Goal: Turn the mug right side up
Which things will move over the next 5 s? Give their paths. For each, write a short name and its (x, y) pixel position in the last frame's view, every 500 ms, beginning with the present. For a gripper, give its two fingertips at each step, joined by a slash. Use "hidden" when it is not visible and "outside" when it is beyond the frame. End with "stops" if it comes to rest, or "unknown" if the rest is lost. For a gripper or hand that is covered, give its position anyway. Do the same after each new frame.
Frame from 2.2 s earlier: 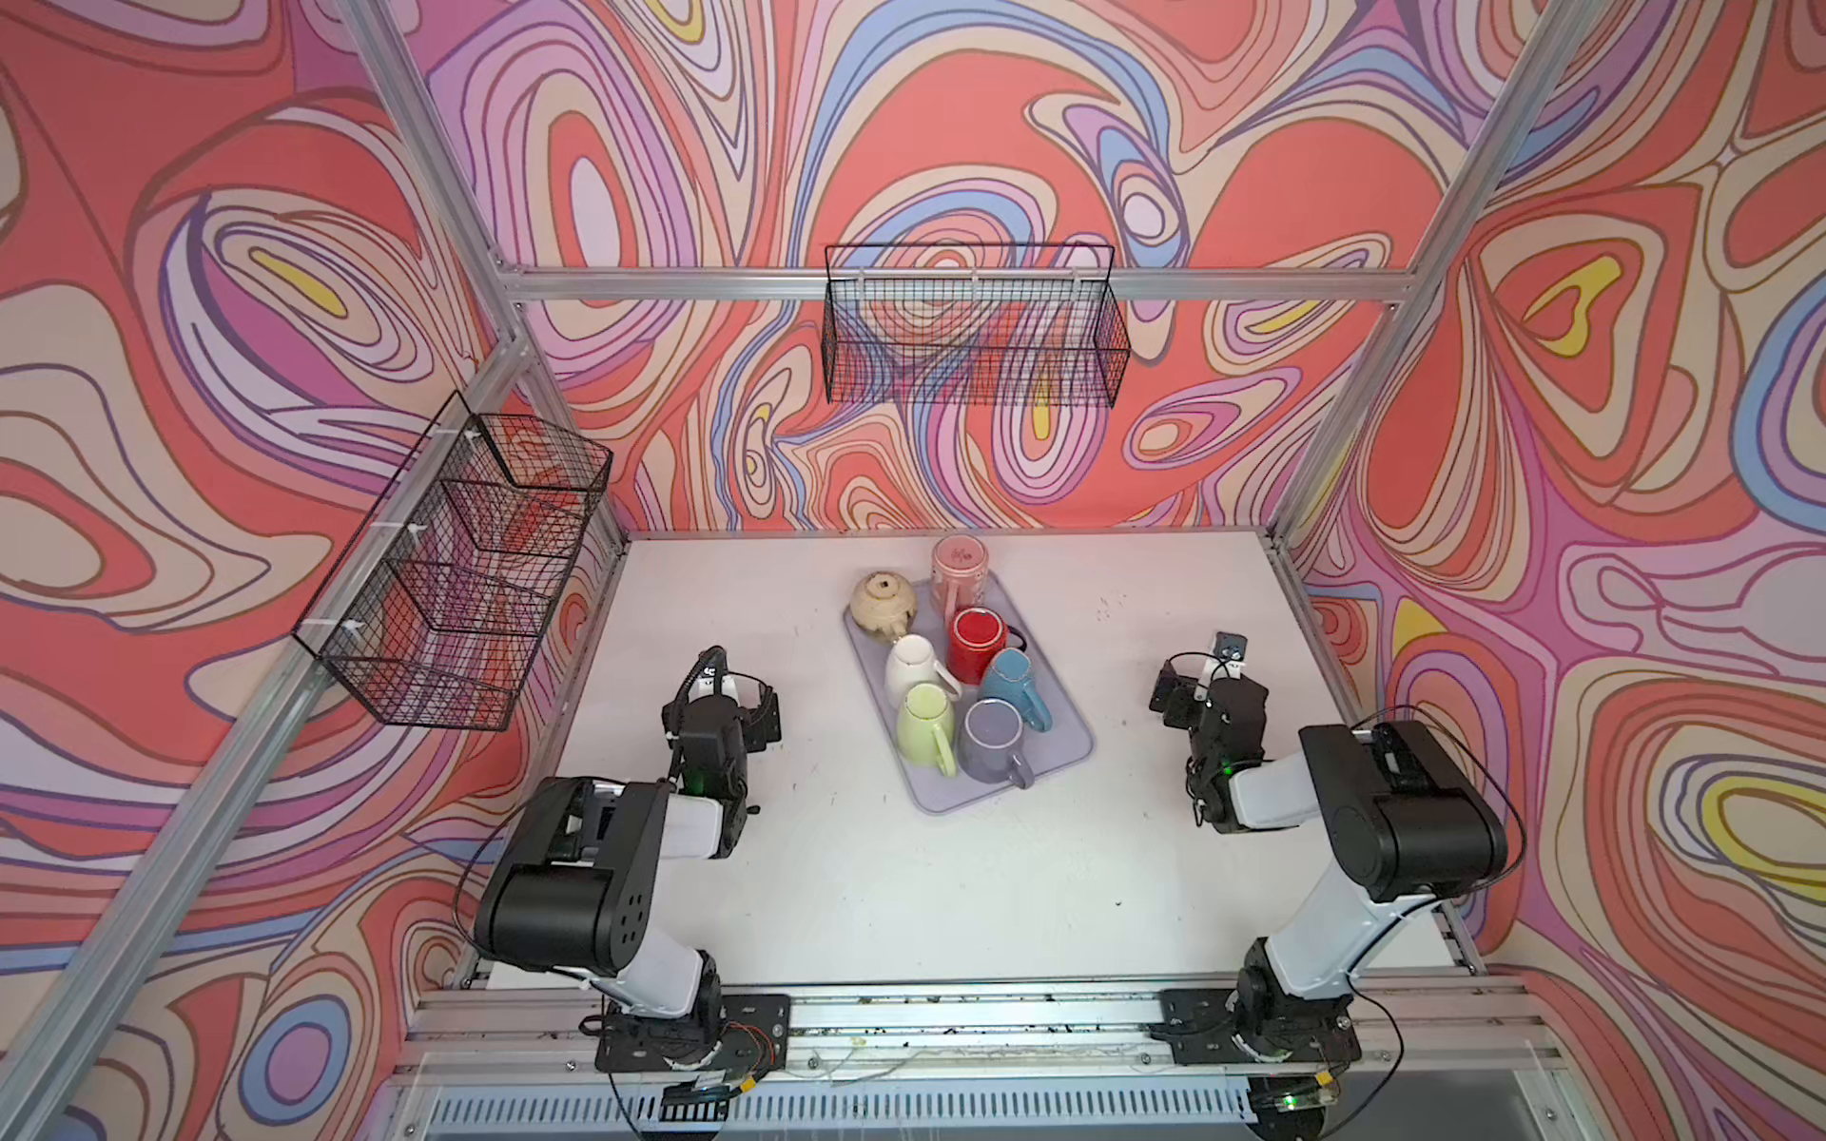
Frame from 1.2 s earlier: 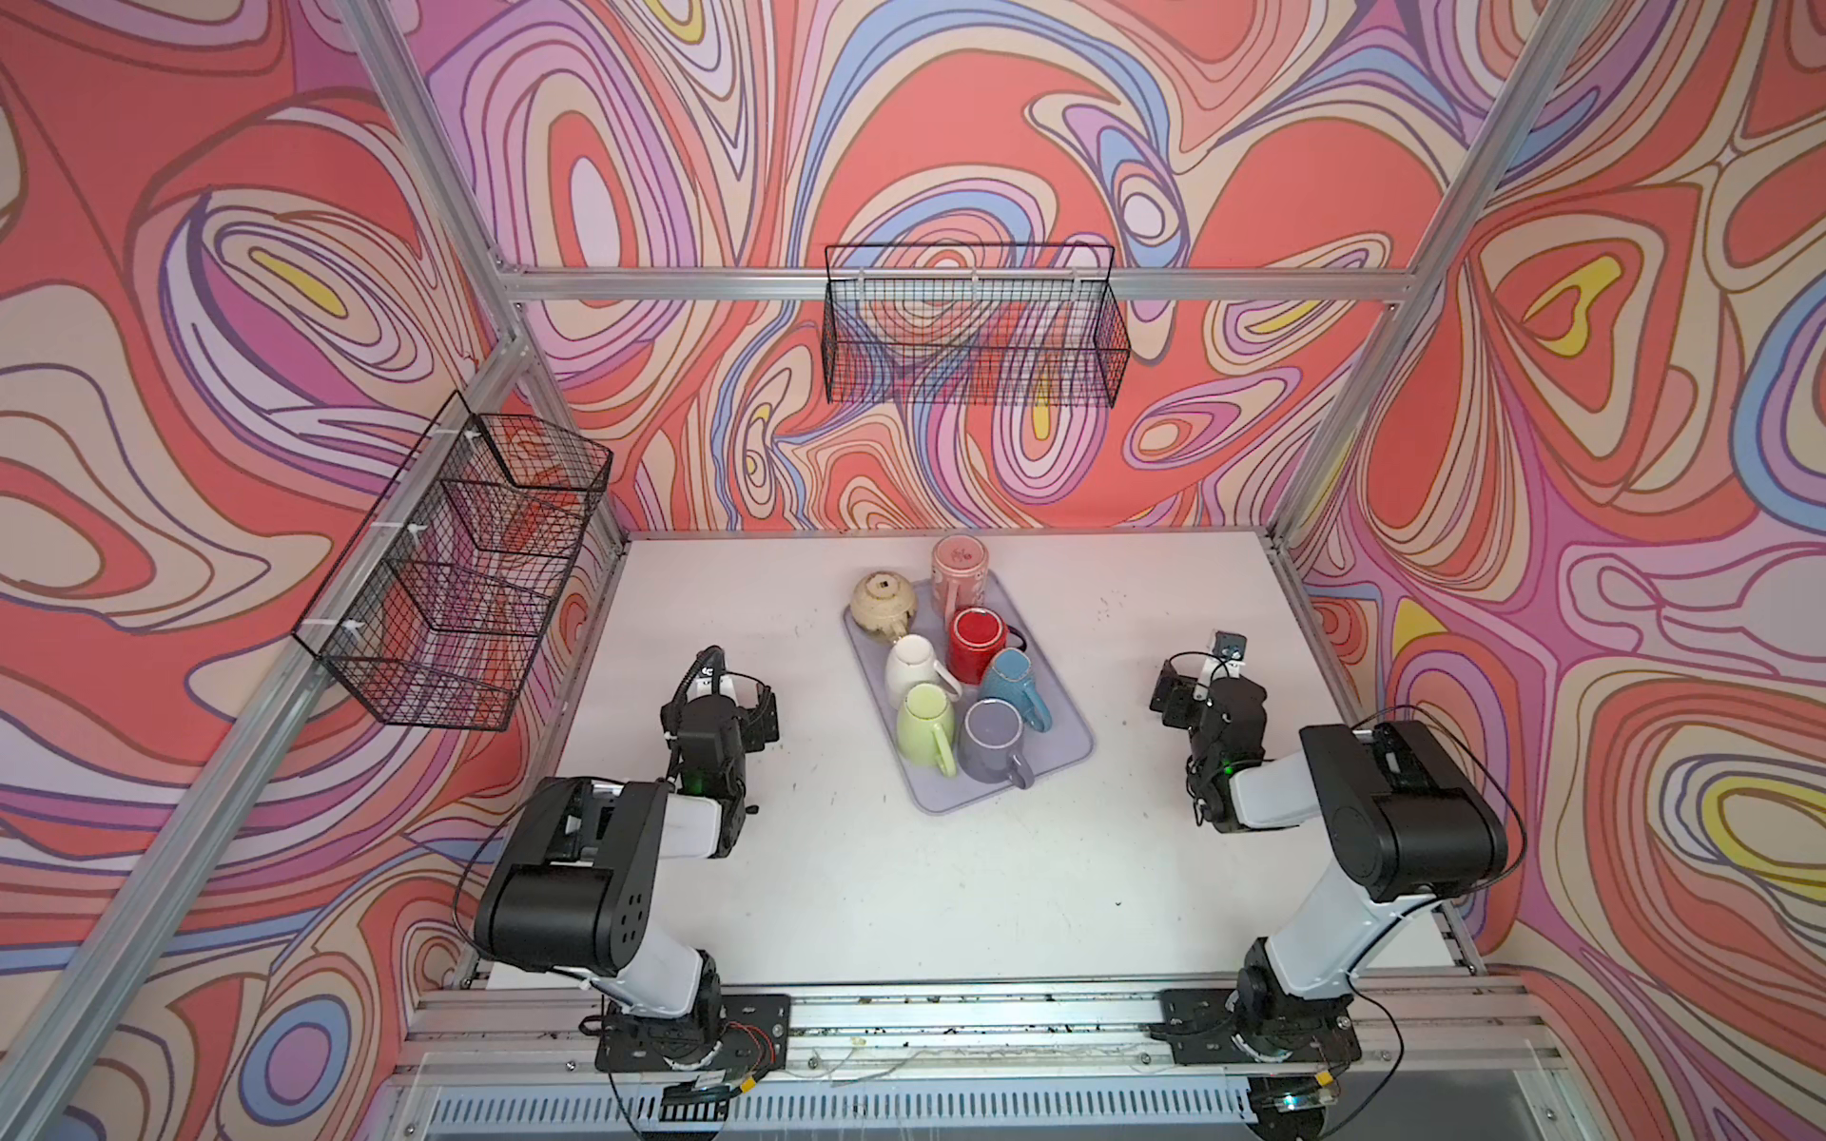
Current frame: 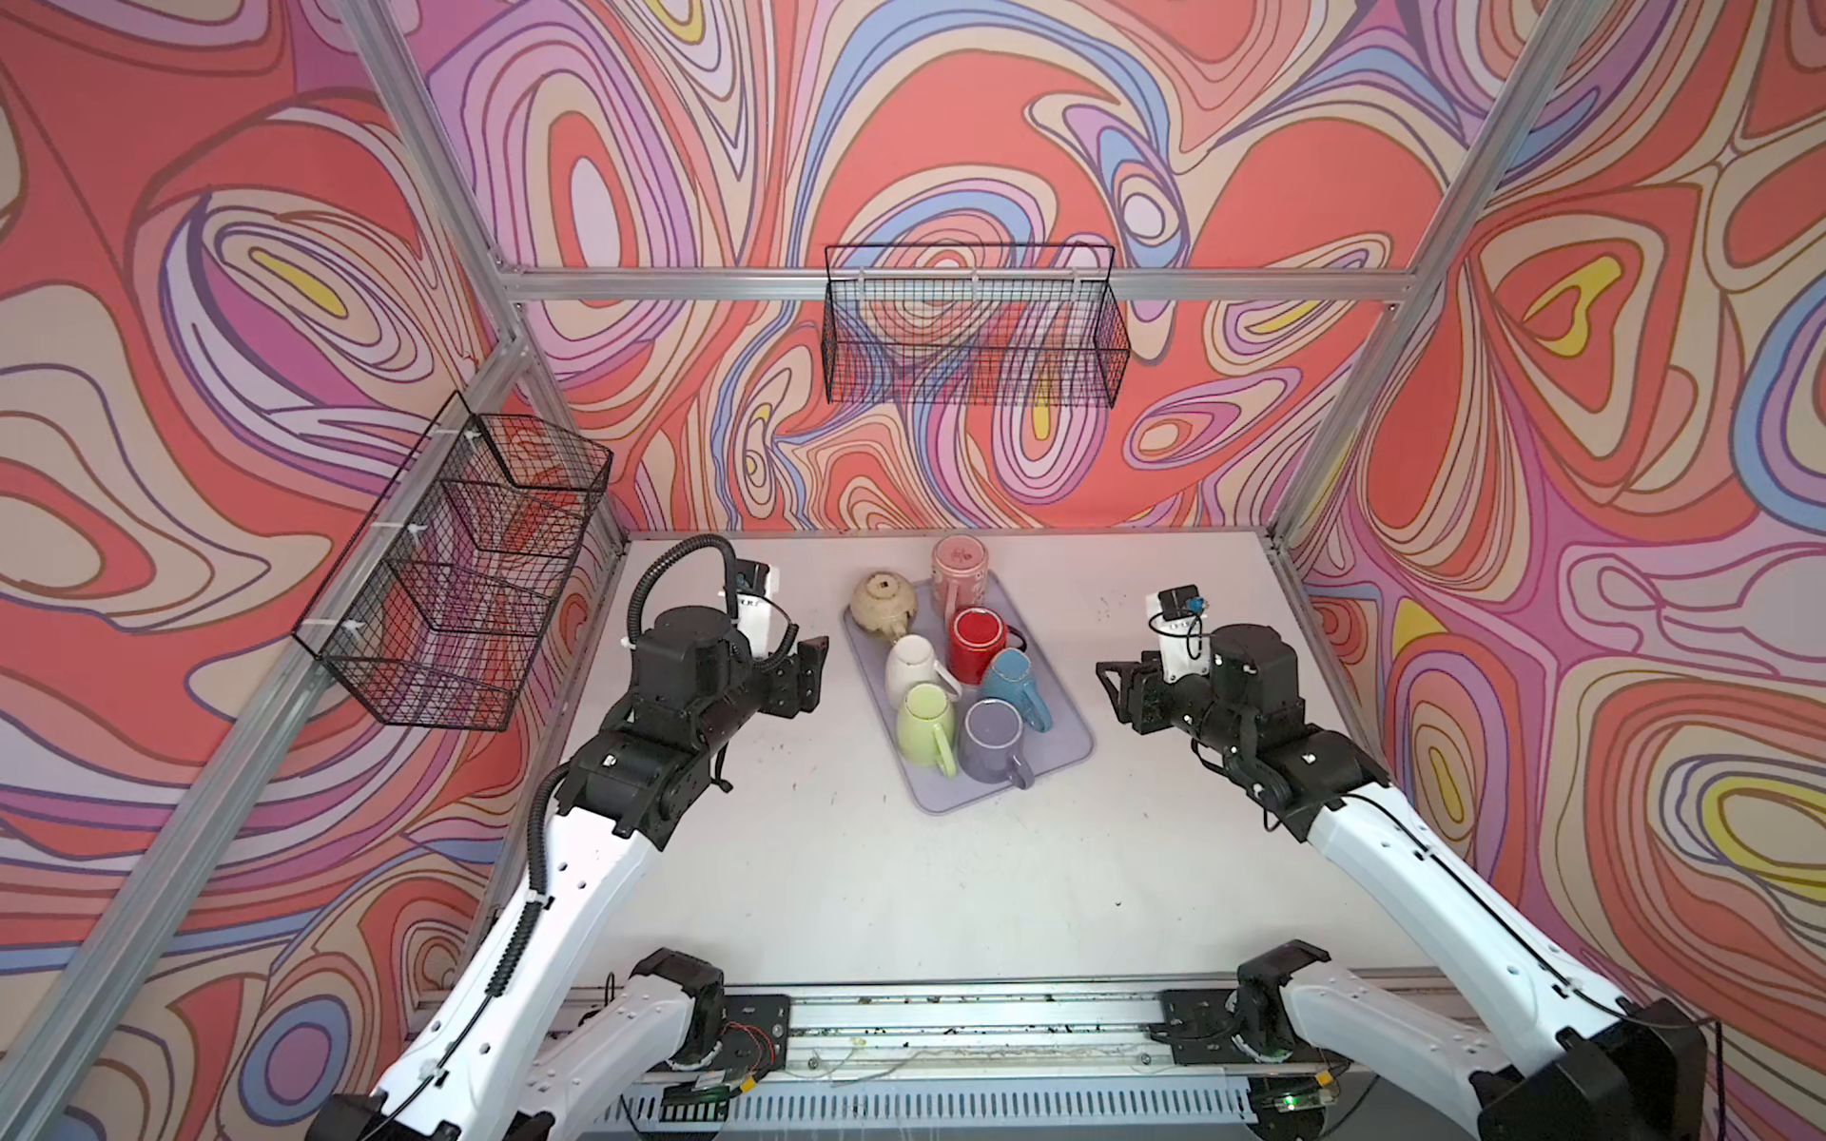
purple mug: (993, 739) (993, 739) (993, 739) (993, 739) (993, 739) (991, 739) (994, 741) (998, 722) (1000, 693) (987, 669) (960, 659)
robot's left gripper: (762, 629)/(825, 641) (798, 695)/(851, 713) (795, 694)/(845, 703) (794, 699)/(844, 706) (794, 699)/(844, 706) (794, 699)/(844, 706) (792, 699)/(843, 706) (791, 699)/(841, 706) (809, 714)/(855, 718) (867, 705)/(897, 715) (899, 681)/(916, 693)
robot's right gripper: (1099, 666)/(1140, 657) (1048, 748)/(1083, 731) (1017, 789)/(1047, 769) (1000, 783)/(1028, 766) (1001, 774)/(1023, 762) (1004, 778)/(1014, 773) (1011, 784)/(1017, 780) (1020, 767)/(1026, 764) (1019, 740)/(1025, 737) (996, 718)/(1001, 715) (964, 714)/(968, 711)

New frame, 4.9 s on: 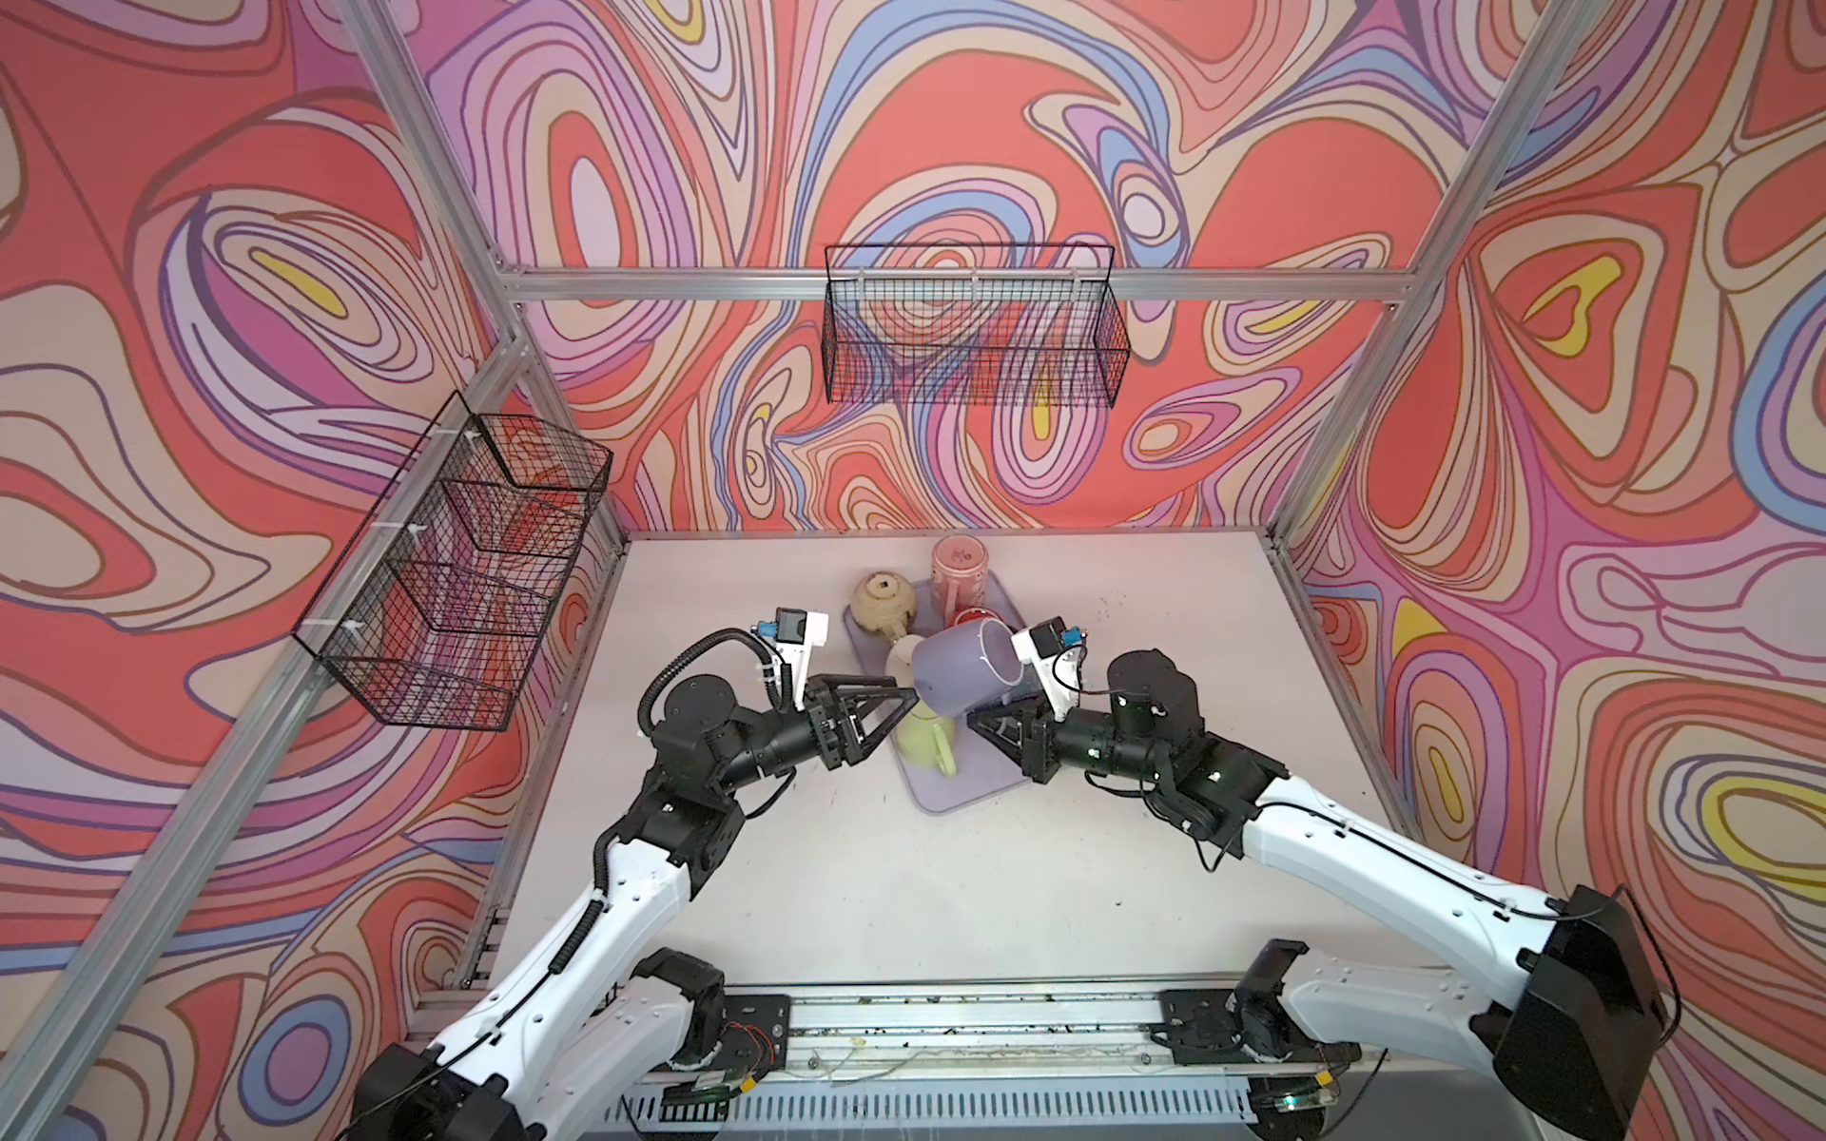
purple mug: (964, 662) (947, 656) (939, 656) (934, 656) (922, 664) (906, 673) (877, 683) (809, 675) (745, 651) (733, 608) (733, 608)
robot's left gripper: (896, 685)/(915, 697) (911, 676)/(924, 689) (929, 677)/(937, 688) (930, 679)/(934, 685) (932, 687)/(932, 689) (912, 688)/(914, 689) (897, 691)/(900, 692) (843, 676)/(847, 677) (769, 651)/(775, 652) (759, 609)/(764, 610) (760, 602)/(764, 602)
robot's right gripper: (969, 718)/(974, 715) (947, 713)/(950, 710) (935, 712)/(937, 708) (934, 714)/(936, 711) (932, 726)/(937, 719) (937, 717)/(948, 705) (941, 709)/(954, 696) (953, 706)/(970, 693) (961, 711)/(980, 699) (972, 731)/(991, 721) (982, 740)/(1002, 731)

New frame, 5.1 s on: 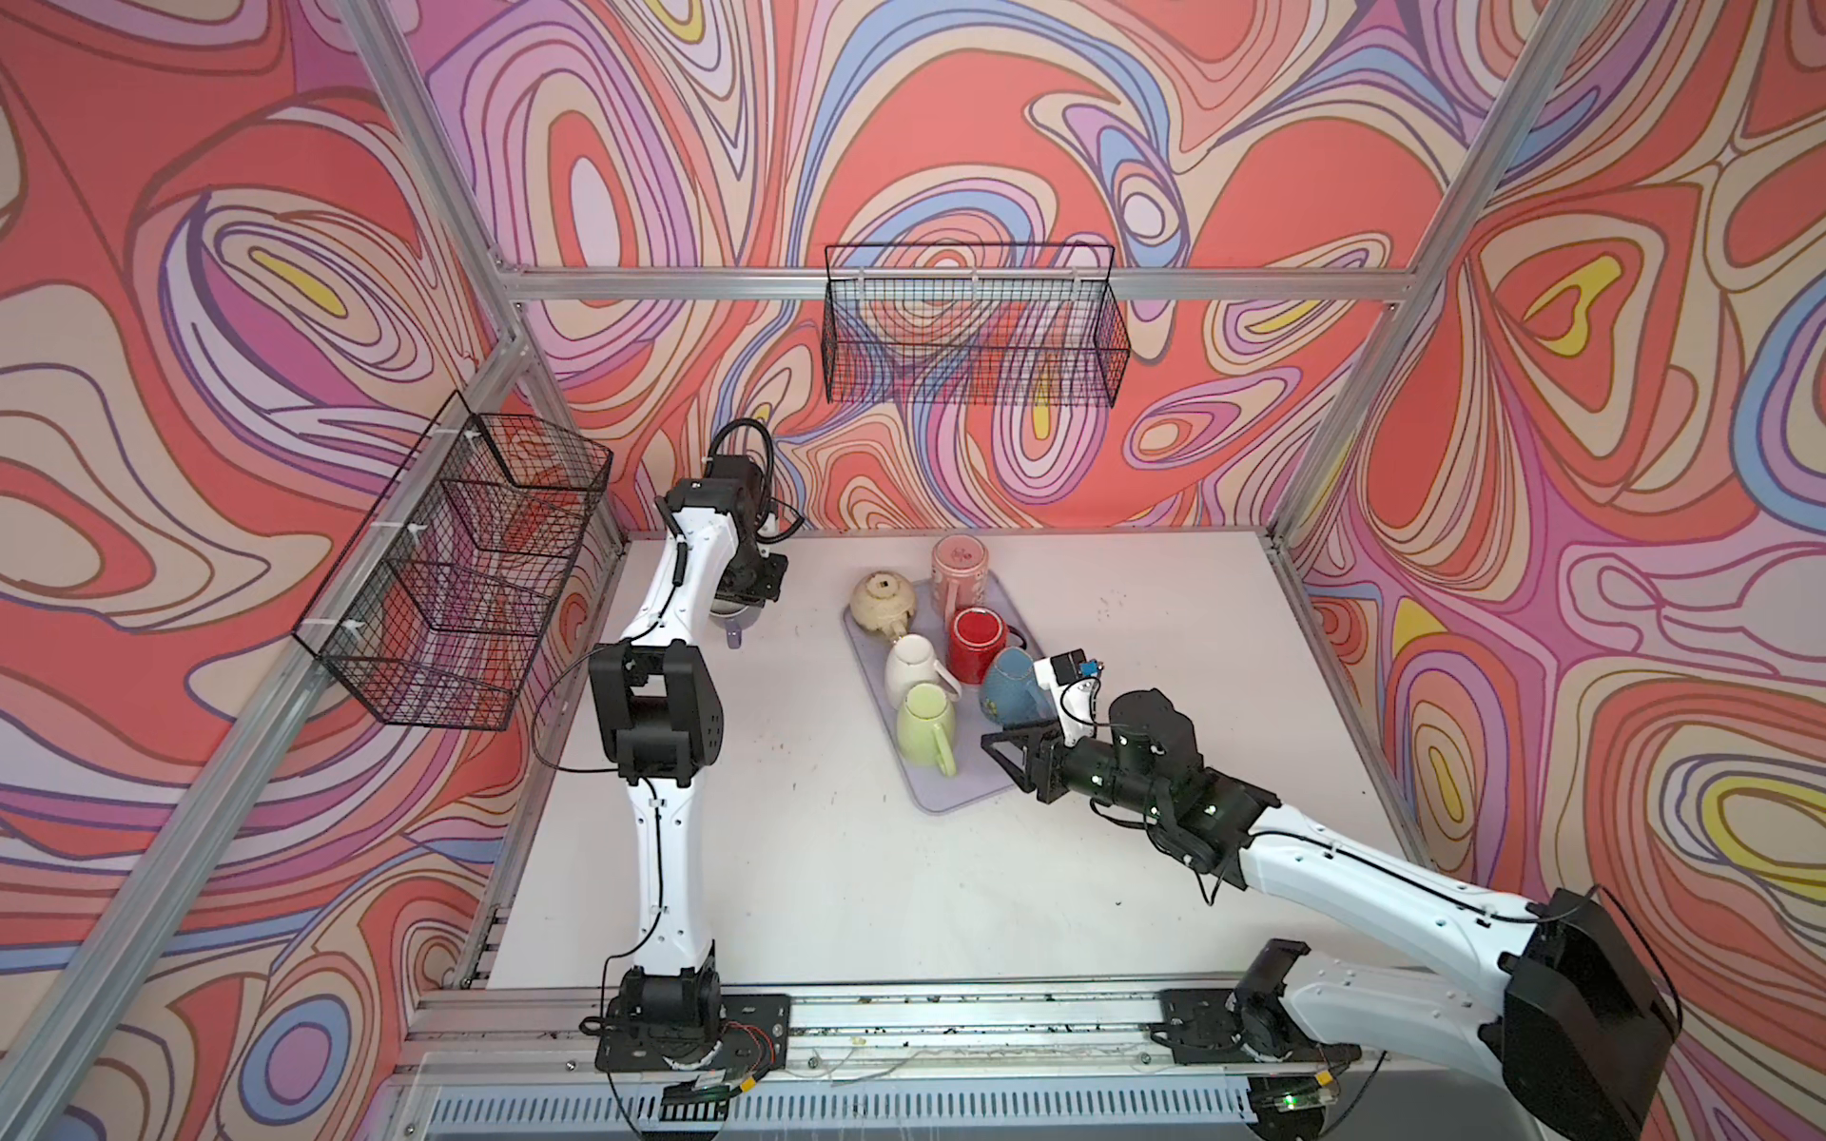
purple mug: (733, 608) (710, 624) (704, 628) (703, 628) (702, 628) (702, 628) hidden (702, 628) stops
robot's left gripper: (757, 602)/(761, 603) (729, 621)/(734, 621) (725, 626)/(730, 626) (720, 621)/(736, 622) (711, 608)/(736, 609) (740, 584)/(769, 590) (766, 616)/(799, 627) (796, 704)/(824, 711) (803, 727)/(829, 731) stops
robot's right gripper: (983, 740)/(1002, 732) (977, 750)/(997, 743) (965, 751)/(984, 746) (961, 751)/(981, 745) (964, 755)/(985, 750) (960, 754)/(987, 744) (960, 756)/(994, 740) (938, 758)/(970, 741) (928, 769)/(958, 754) stops

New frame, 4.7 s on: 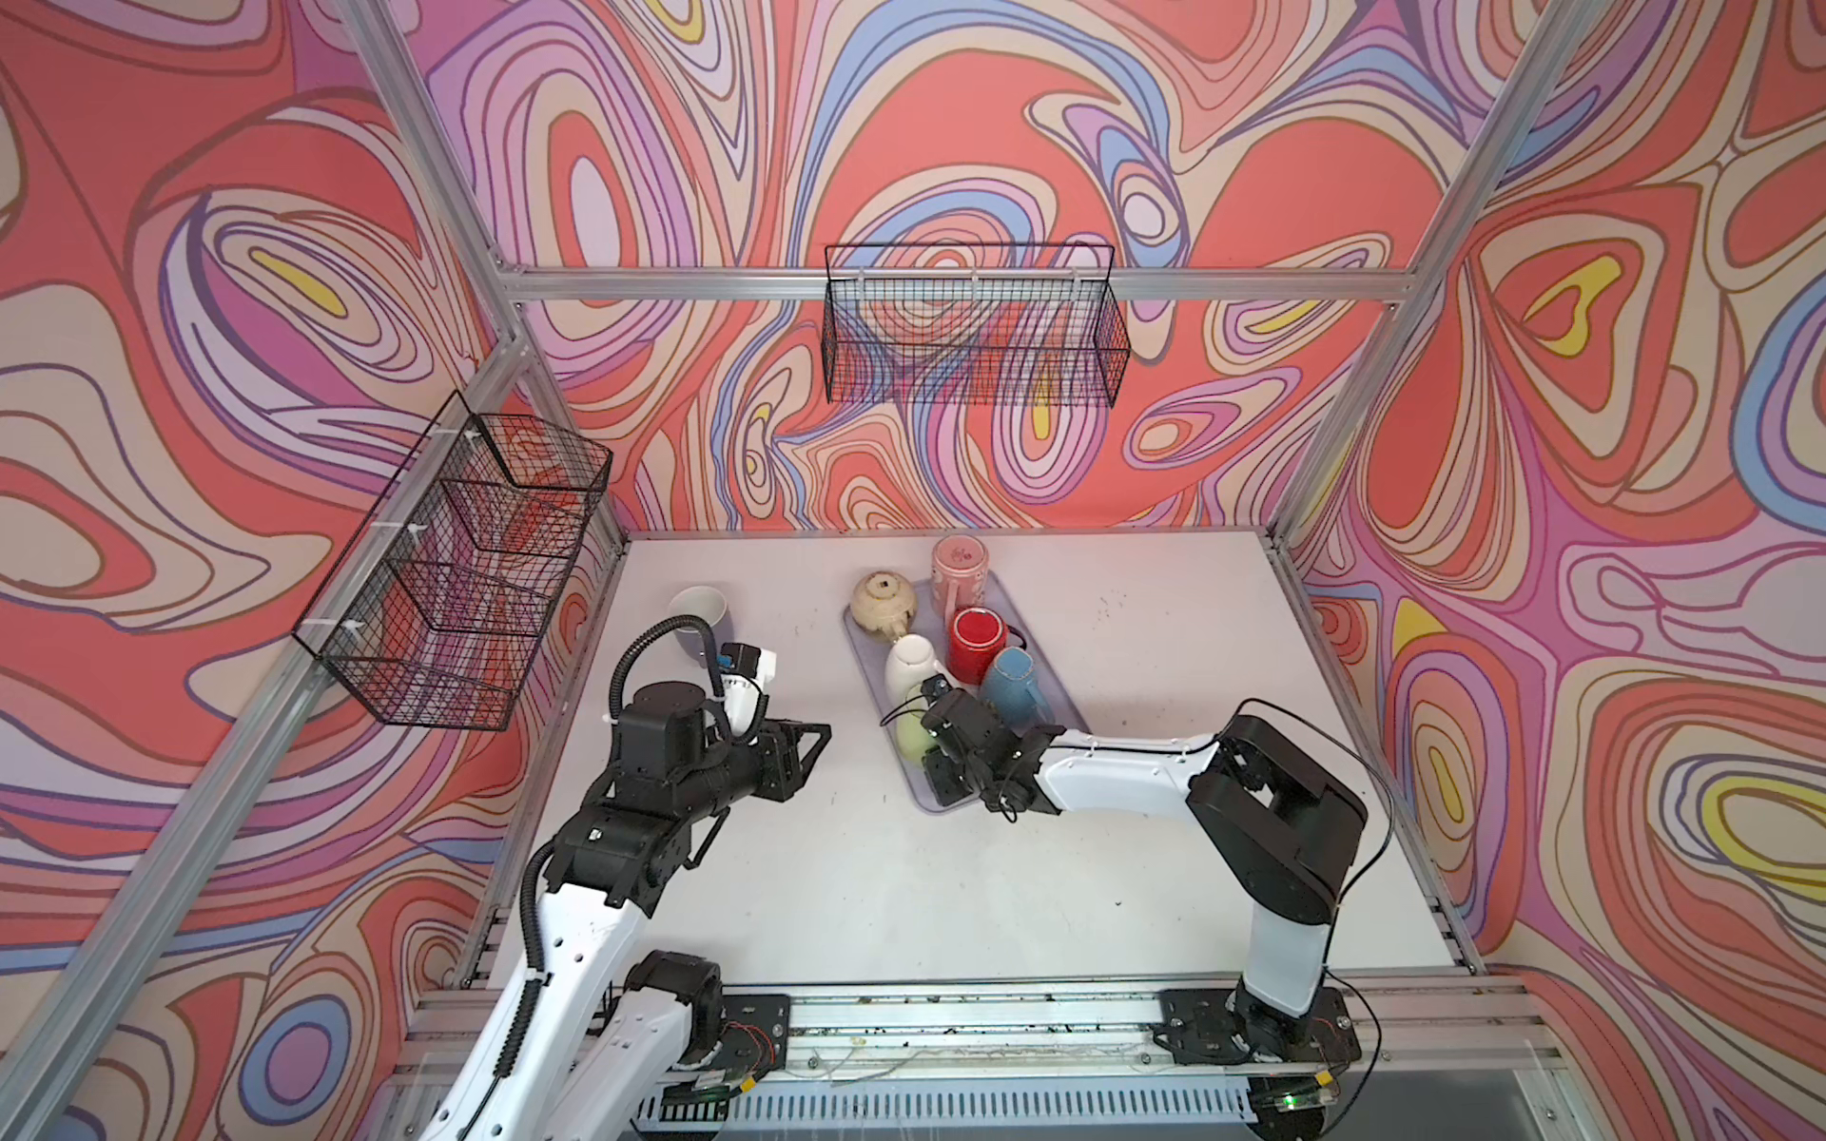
light green mug: (924, 725) (923, 725) (923, 726) (931, 720) (946, 702) (966, 682) (977, 667) (965, 665) (952, 664) stops
robot's left gripper: (804, 728)/(829, 732) (804, 729)/(830, 732) (805, 729)/(830, 732) (805, 729)/(830, 732) (806, 730)/(832, 733) (834, 731)/(856, 735) (863, 716)/(878, 720) (900, 711)/(913, 718) (920, 697)/(934, 706) (933, 680)/(944, 690) (942, 672)/(950, 680)
robot's right gripper: (931, 765)/(950, 756) (936, 763)/(946, 758) (937, 761)/(943, 758) (949, 767)/(954, 764) (956, 758)/(962, 756) (973, 731)/(978, 729) (980, 715)/(984, 713) (962, 717)/(964, 715) (952, 722)/(954, 719) stops

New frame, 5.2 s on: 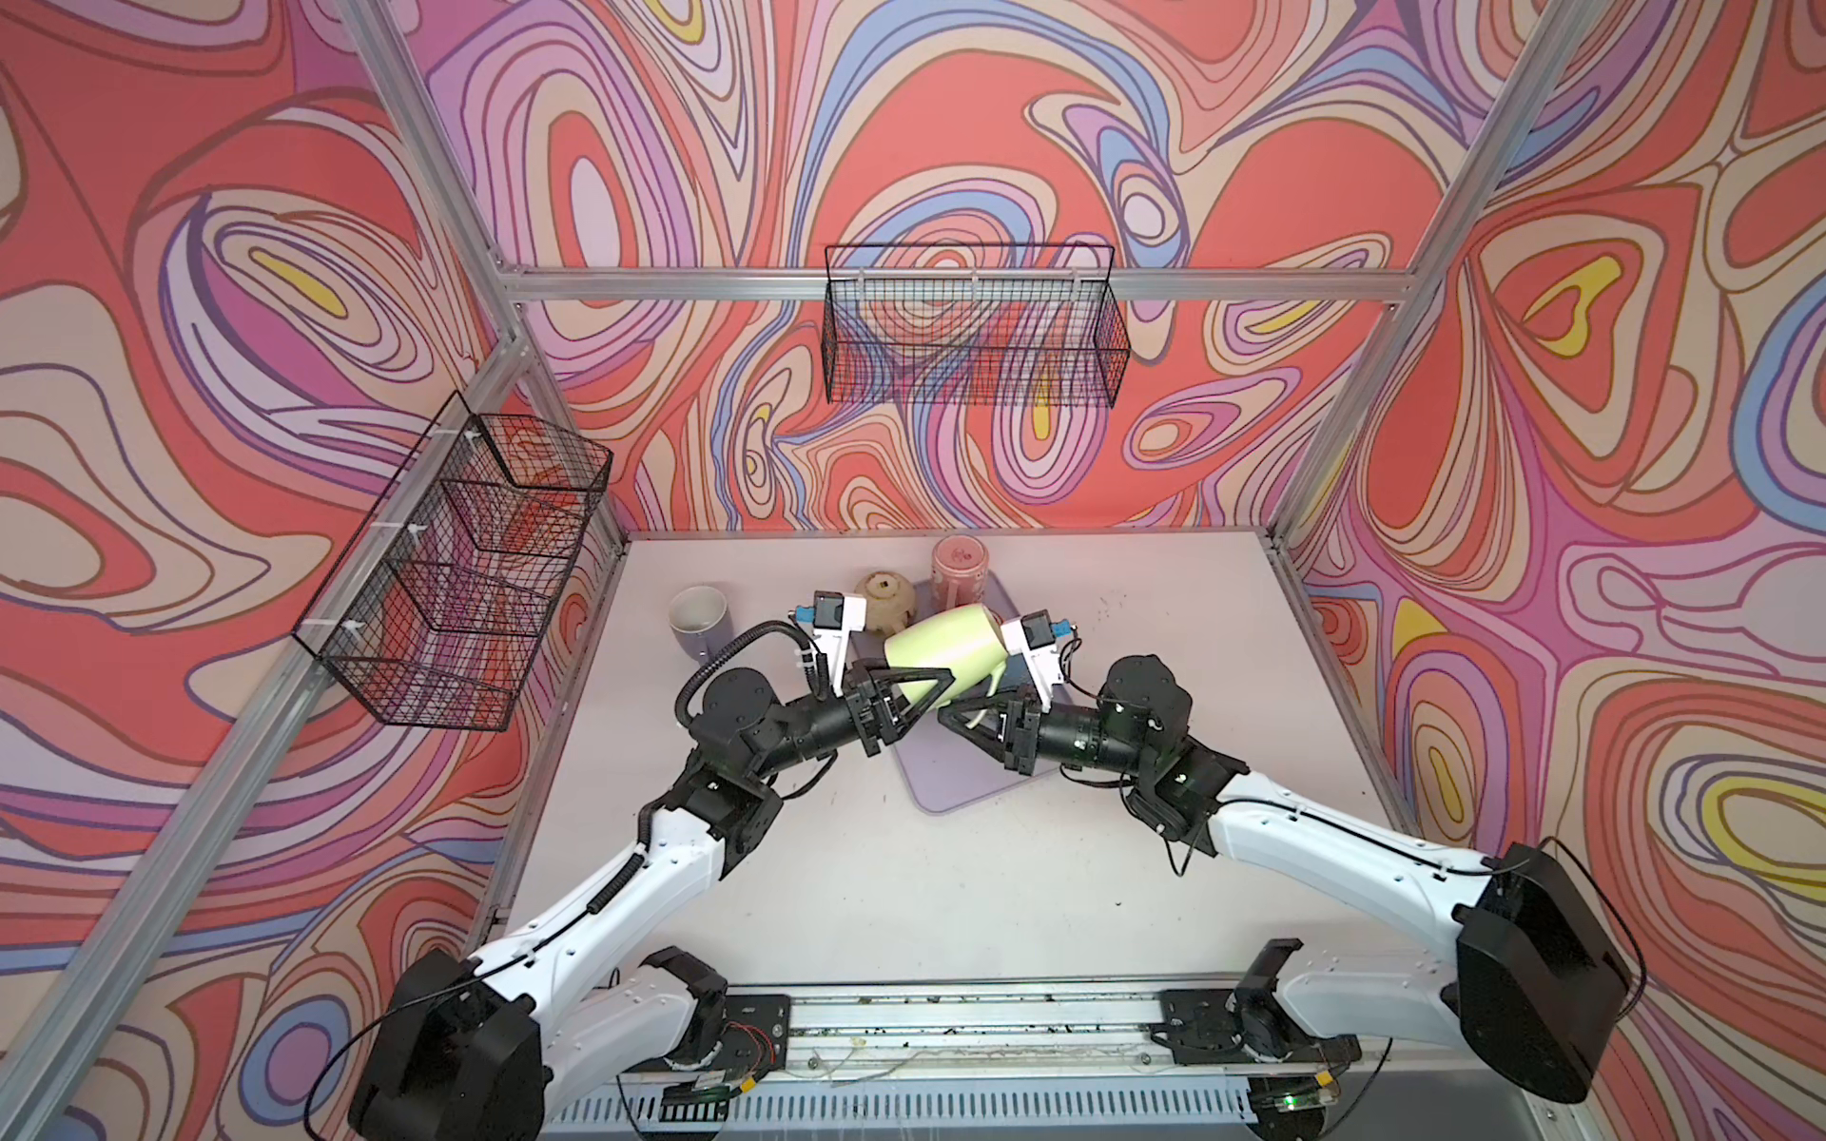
light green mug: (944, 650) (945, 647) (947, 645) (947, 645) (945, 647) (938, 653) (922, 660) (882, 655) (825, 639) (779, 602) (776, 565)
robot's left gripper: (943, 669)/(951, 677) (948, 667)/(953, 673) (950, 667)/(954, 671) (951, 665)/(954, 670) (951, 665)/(953, 668) (950, 664)/(952, 666) (936, 676)/(939, 678) (898, 665)/(902, 667) (839, 642)/(846, 643) (804, 603)/(810, 604) (799, 564)/(805, 565)
robot's right gripper: (939, 713)/(941, 711) (939, 708)/(940, 706) (938, 709)/(939, 707) (937, 708)/(938, 706) (936, 710)/(938, 706) (935, 709)/(941, 699) (945, 713)/(955, 700) (966, 712)/(983, 700) (980, 709)/(1000, 698) (991, 714)/(1012, 702) (992, 724)/(1013, 714)

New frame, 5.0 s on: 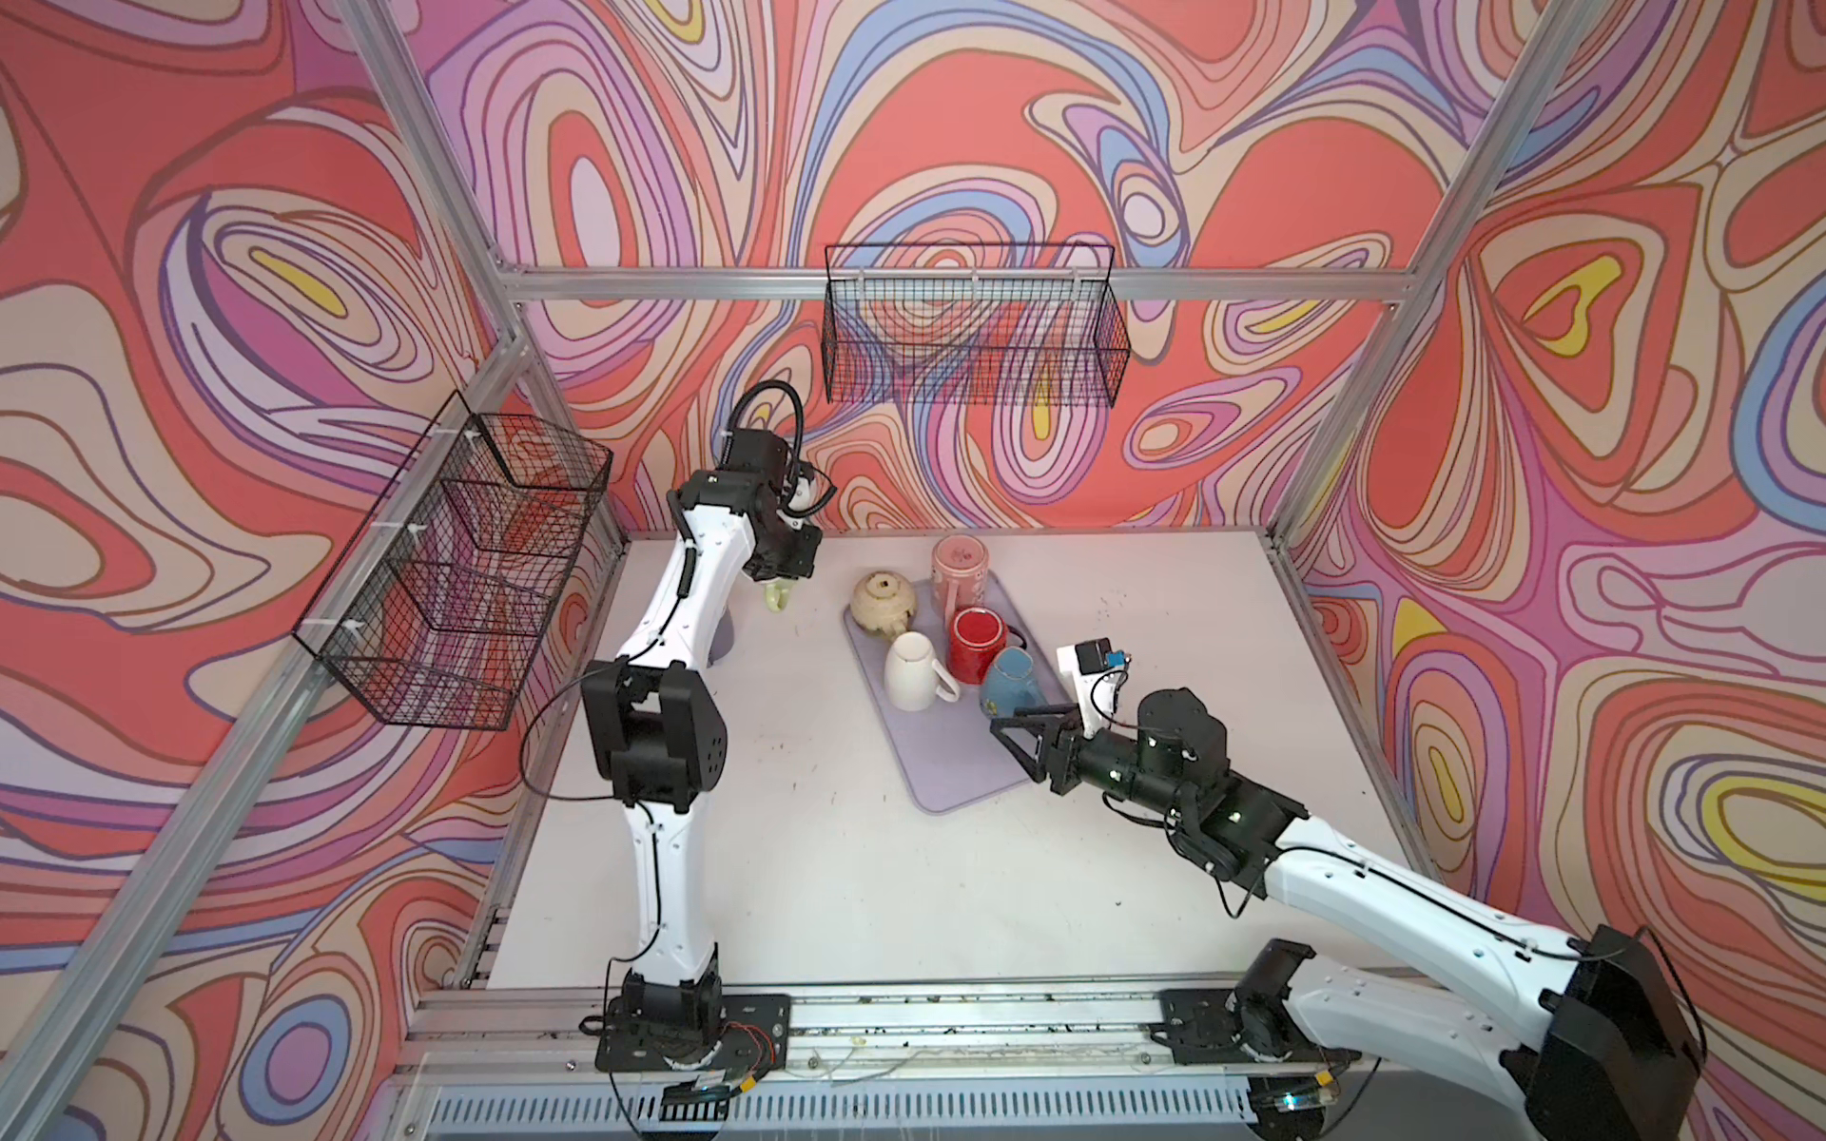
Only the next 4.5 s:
robot's left gripper: (799, 564)/(805, 565) (790, 578)/(795, 578) (791, 595)/(797, 596) (792, 600)/(797, 600) (789, 599)/(798, 600) (785, 592)/(801, 595) (781, 582)/(803, 586) (789, 540)/(815, 545) (806, 544)/(833, 552) (860, 671)/(882, 684)
robot's right gripper: (992, 724)/(1013, 714) (977, 725)/(996, 716) (968, 730)/(987, 722) (965, 730)/(984, 722) (964, 731)/(983, 722) (964, 731)/(983, 722) (964, 728)/(983, 720) (979, 721)/(1000, 716) (1053, 665)/(1067, 668) (1066, 683)/(1070, 684)

